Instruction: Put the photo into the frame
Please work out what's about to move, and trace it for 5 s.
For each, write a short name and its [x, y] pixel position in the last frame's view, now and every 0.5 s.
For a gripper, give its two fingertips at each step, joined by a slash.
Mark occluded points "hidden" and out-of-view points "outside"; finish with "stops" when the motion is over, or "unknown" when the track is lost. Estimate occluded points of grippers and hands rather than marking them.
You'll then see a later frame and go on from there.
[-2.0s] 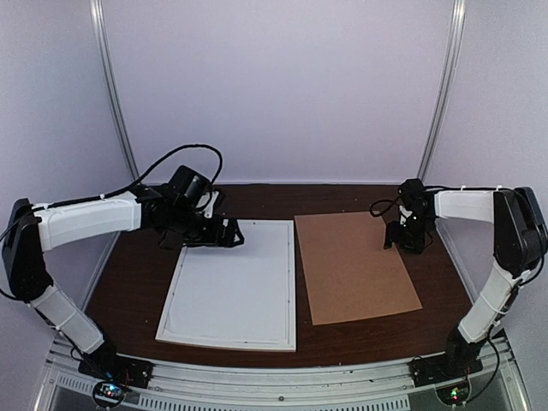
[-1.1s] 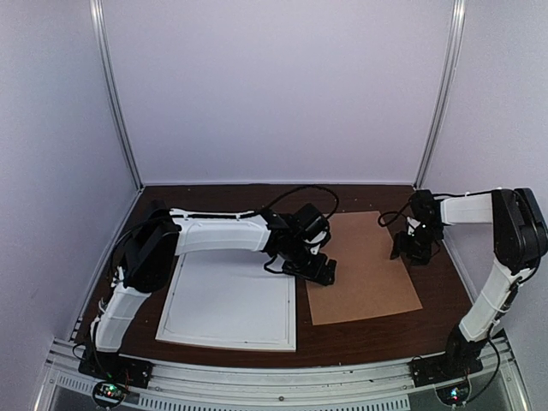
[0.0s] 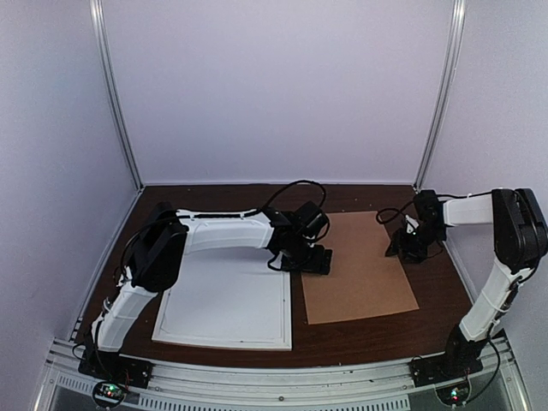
brown backing board: [349, 265] [346, 261] [344, 258] [376, 258] [395, 258] [398, 258] [398, 259] [394, 262] [365, 277] [355, 278] [355, 278]
robot's left gripper: [300, 270]/[329, 272] [295, 270]/[323, 269] [289, 269]/[318, 268] [307, 277]/[335, 274] [302, 275]/[331, 274] [300, 274]/[330, 278] [299, 274]/[328, 280] [297, 272]/[325, 277] [294, 270]/[323, 272] [294, 271]/[322, 267] [302, 274]/[326, 265]
robot's right gripper: [385, 254]/[399, 261] [388, 256]/[396, 261] [388, 231]/[393, 237] [371, 223]/[376, 230] [397, 235]/[416, 245] [409, 214]/[428, 221] [417, 222]/[435, 229] [415, 233]/[432, 241] [399, 261]/[414, 272] [395, 271]/[411, 281] [391, 267]/[406, 278]

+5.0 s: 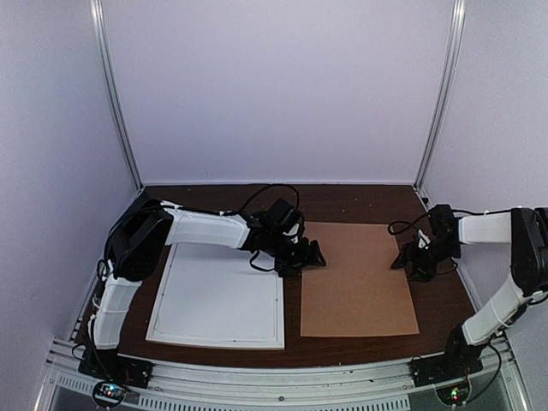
white picture frame: [223, 280] [223, 280] [223, 280] [214, 280] [202, 280] [202, 280] [202, 280] [196, 280] [190, 280] stops
brown backing board: [355, 278] [352, 276] [349, 274] [334, 274] [316, 276] stops
robot's left gripper: [302, 274]/[326, 265] [304, 267]/[320, 256] [301, 268]/[314, 260] [331, 257]/[341, 249] [284, 265]/[306, 263] [261, 272]/[286, 276] [259, 270]/[285, 275] [268, 274]/[294, 280] [252, 272]/[279, 279] [264, 276]/[291, 278] [264, 276]/[289, 270]
robot's right gripper: [391, 267]/[406, 278] [390, 268]/[405, 278] [386, 266]/[400, 275] [359, 264]/[371, 273] [361, 268]/[375, 276] [362, 270]/[378, 278] [361, 270]/[377, 278] [361, 270]/[377, 278] [361, 270]/[377, 278] [356, 269]/[372, 276] [356, 269]/[370, 276]

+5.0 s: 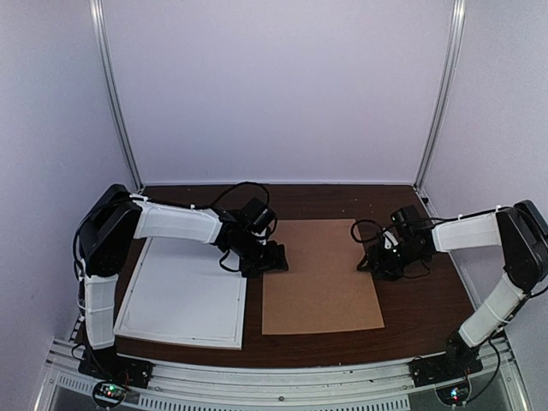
white picture frame: [190, 280] [190, 280] [190, 280] [176, 279] [176, 279] [171, 278] [164, 277] stops
brown backing board: [317, 276] [316, 274] [315, 273] [288, 276] [287, 277] [287, 277] [287, 277] [288, 277] [288, 277] [286, 276] [299, 272]
robot's left gripper: [264, 276]/[289, 270] [265, 275]/[288, 267] [265, 274]/[286, 266] [300, 256]/[318, 247] [265, 260]/[291, 258] [238, 271]/[266, 275] [222, 265]/[250, 269] [237, 264]/[264, 264] [238, 264]/[263, 261] stops
robot's right gripper: [356, 269]/[370, 276] [356, 270]/[369, 277] [355, 264]/[367, 272] [333, 277]/[345, 283] [339, 281]/[354, 286] [340, 281]/[356, 287] [340, 280]/[356, 286] [330, 269]/[345, 275] [330, 266]/[342, 275] [331, 263]/[341, 273] [322, 232]/[327, 242]

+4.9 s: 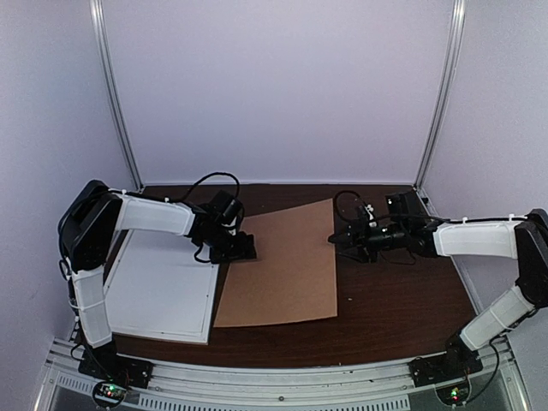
brown backing board: [282, 266] [346, 287] [390, 288] [393, 288] [386, 290] [346, 291] [343, 291] [339, 289] [334, 280] [329, 272] [321, 263]
robot's left gripper: [232, 262]/[258, 258] [255, 277]/[279, 272] [247, 275]/[275, 272] [246, 276]/[276, 275] [249, 276]/[278, 275] [254, 275]/[281, 269] [264, 298]/[291, 292] [274, 325]/[302, 317] [284, 327]/[310, 315] [282, 327]/[307, 314] [281, 326]/[306, 314]
robot's right gripper: [327, 240]/[334, 251] [307, 222]/[312, 232] [380, 230]/[402, 238] [422, 251]/[442, 262] [419, 261]/[436, 272] [383, 273]/[396, 285] [385, 280]/[402, 291] [385, 297]/[402, 306] [382, 294]/[396, 302] [382, 259]/[390, 269] [378, 236]/[381, 245]

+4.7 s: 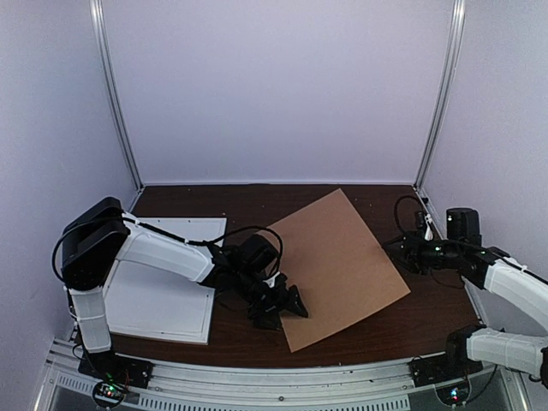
brown backing board: [327, 269] [316, 260] [301, 253] [277, 248] [282, 248] [282, 251] [282, 255] [294, 240] [296, 215] [290, 211] [290, 214]
robot's left gripper: [281, 326]/[306, 314] [279, 324]/[304, 313] [274, 318]/[299, 308] [258, 298]/[285, 289] [244, 284]/[273, 280] [238, 278]/[268, 276] [225, 266]/[256, 264] [156, 235]/[187, 226] [107, 255]/[134, 242] [111, 258]/[136, 246] [107, 262]/[132, 251]
robot's right gripper: [381, 247]/[387, 256] [371, 231]/[374, 240] [334, 213]/[336, 222] [295, 233]/[298, 241] [294, 236]/[305, 240] [303, 246]/[313, 244] [305, 241]/[307, 241] [342, 207]/[342, 208] [343, 183]/[343, 183] [335, 185]/[336, 185] [336, 189]/[336, 189]

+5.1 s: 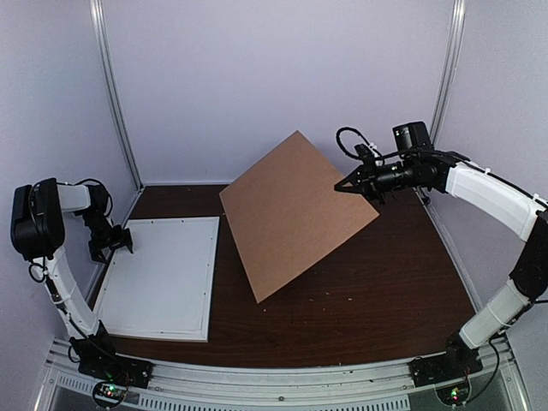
white picture frame: [160, 277] [190, 278] [235, 279] [254, 279] [264, 279] stops
brown backing board: [290, 214] [304, 214] [321, 215] [304, 226] [281, 237] [270, 243] [259, 248] [259, 252] [258, 255] [258, 258] [257, 260]
robot's left gripper: [106, 262]/[132, 252] [119, 269]/[142, 256] [177, 271]/[202, 261] [203, 257]/[229, 246] [177, 236]/[204, 224] [175, 235]/[202, 225] [175, 234]/[202, 225] [173, 236]/[200, 227] stops
robot's right gripper: [336, 188]/[336, 189] [341, 186]/[342, 187] [362, 192]/[362, 192] [351, 213]/[352, 213] [320, 221]/[320, 221] [298, 233]/[298, 233] [294, 238]/[294, 238] [293, 244]/[293, 244] [293, 249]/[294, 250] [293, 251]/[293, 251] [293, 255]/[294, 255]

